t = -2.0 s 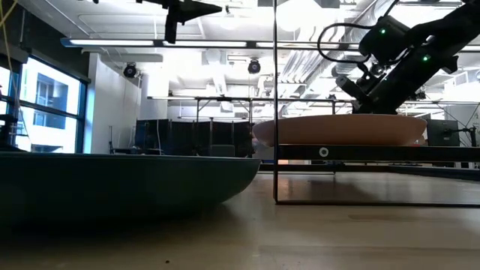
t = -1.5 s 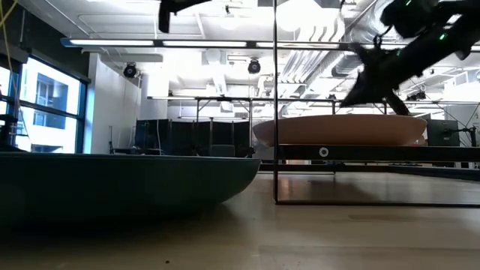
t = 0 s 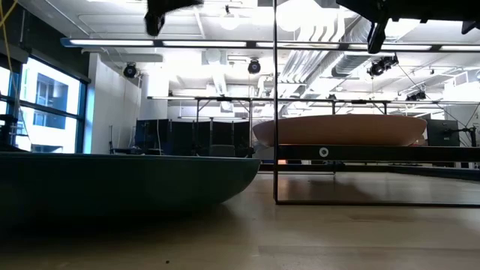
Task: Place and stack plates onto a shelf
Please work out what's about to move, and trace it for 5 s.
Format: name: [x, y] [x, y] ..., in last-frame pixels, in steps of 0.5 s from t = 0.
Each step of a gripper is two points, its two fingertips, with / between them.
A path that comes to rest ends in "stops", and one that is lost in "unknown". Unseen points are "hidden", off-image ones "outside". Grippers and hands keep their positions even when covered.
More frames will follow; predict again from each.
blue plate: hidden hidden hidden hidden hidden [175, 153] [213, 99] [261, 65] [310, 82] [341, 96] [346, 106]
dark green plate: [101, 187] [101, 187] [101, 187] [94, 191] [85, 195] [77, 199] [69, 200] [64, 200] stops
robot's left gripper: [203, 9]/outside [125, 140]/[136, 133] [117, 160]/[129, 154] [121, 148]/[132, 143] [119, 175]/[131, 170] [131, 163]/[132, 163] [161, 93]/[161, 93] [240, 70]/[240, 70] [278, 100]/[278, 100] [275, 103]/[276, 102] [286, 97]/[288, 95]
robot's right gripper: [338, 0]/[338, 0] [335, 11]/[335, 11] [333, 14]/[333, 14] stops

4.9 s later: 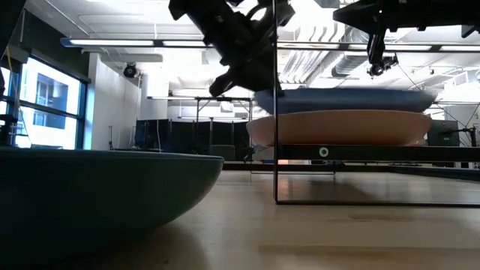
salmon pink plate: [339, 128] [349, 127] stops
blue plate: [345, 103] [349, 114] stops
dark green plate: [64, 200] [64, 200] [64, 200] [64, 200] [64, 200] [64, 200] [64, 200] [64, 200] [79, 205] [98, 208] [111, 210]
robot's left gripper: [280, 102]/[282, 101] [272, 99]/[281, 91] [240, 24]/[246, 12] [211, 10]/outside [210, 9]/outside [208, 26]/[209, 11] [56, 122]/[43, 113] [53, 169]/[29, 170] [27, 181]/[13, 181] [68, 151]/[68, 151] [137, 90]/[137, 90]
robot's right gripper: [333, 16]/[333, 16] [333, 16]/[333, 16] [332, 16]/[332, 16] [332, 7]/[332, 7] [332, 6]/[332, 6] [332, 7]/[332, 7] [331, 15]/[331, 15] [330, 18]/[330, 18] [329, 23]/[329, 23] stops

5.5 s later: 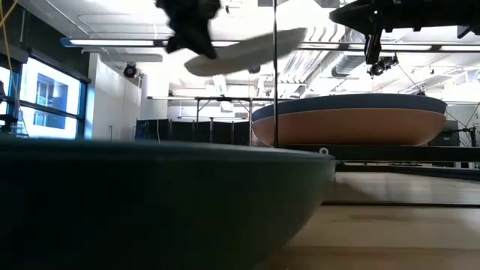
beige plate: [247, 53] [320, 63] [350, 77] [349, 98] [355, 103] stops
dark green plate: [124, 211] [124, 211] [124, 211] [124, 211] [124, 211] [124, 211] [124, 211] [124, 211] [122, 205] [114, 178] [105, 164]
robot's left gripper: [213, 60]/[213, 60] [267, 77]/[267, 77] [279, 95]/[279, 95] [282, 92]/[287, 87] [259, 49]/[265, 38] outside outside outside [122, 28]/outside [81, 148]/[78, 147] [75, 200]/[74, 200]

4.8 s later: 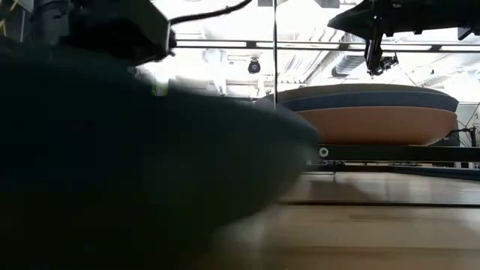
dark green plate: [109, 161] [100, 167] [91, 174] [87, 176] [87, 176] [87, 176] [87, 176] [88, 176] [96, 176] [148, 39] [191, 32]
robot's left gripper: [84, 189]/[84, 189] [93, 191]/[93, 191] [126, 171]/[126, 171] [136, 98]/[136, 98] [62, 127]/[61, 123] [35, 153]/[41, 145] [42, 154]/[51, 143] [45, 167]/[54, 157] [48, 174]/[50, 172] [115, 93]/[116, 93] [171, 43]/[172, 43]
robot's right gripper: [328, 23]/[328, 23] [327, 27]/[327, 27] [327, 27]/[327, 27] [327, 32]/[327, 32] [327, 34]/[327, 34] [327, 34]/[327, 34] [327, 35]/[327, 35] [327, 35]/[327, 35] [327, 35]/[327, 35] [327, 26]/[327, 26] outside

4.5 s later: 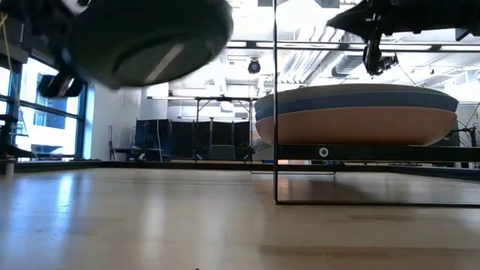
dark green plate: [148, 39] [191, 32] [234, 25] [293, 40] [351, 41] [371, 48] [367, 67] [356, 94] stops
robot's left gripper: [115, 93]/[116, 93] [171, 43]/[172, 43] [196, 50]/[196, 50] [243, 75]/[243, 75] [291, 76]/[291, 76] [293, 80]/[294, 80] [293, 79]/[296, 76] [264, 62]/[272, 50] outside outside outside
robot's right gripper: [327, 26]/[327, 26] outside outside outside outside outside outside outside outside stops

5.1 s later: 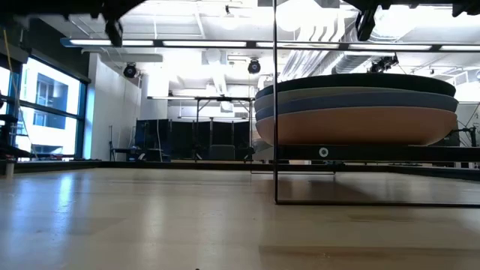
robot's left gripper: outside [134, 26]/[134, 26] [125, 59]/[125, 59] [118, 61]/[118, 61] stops
robot's right gripper: outside outside outside outside [376, 24]/[376, 24] [379, 49]/[379, 49] [380, 63]/[380, 63] stops

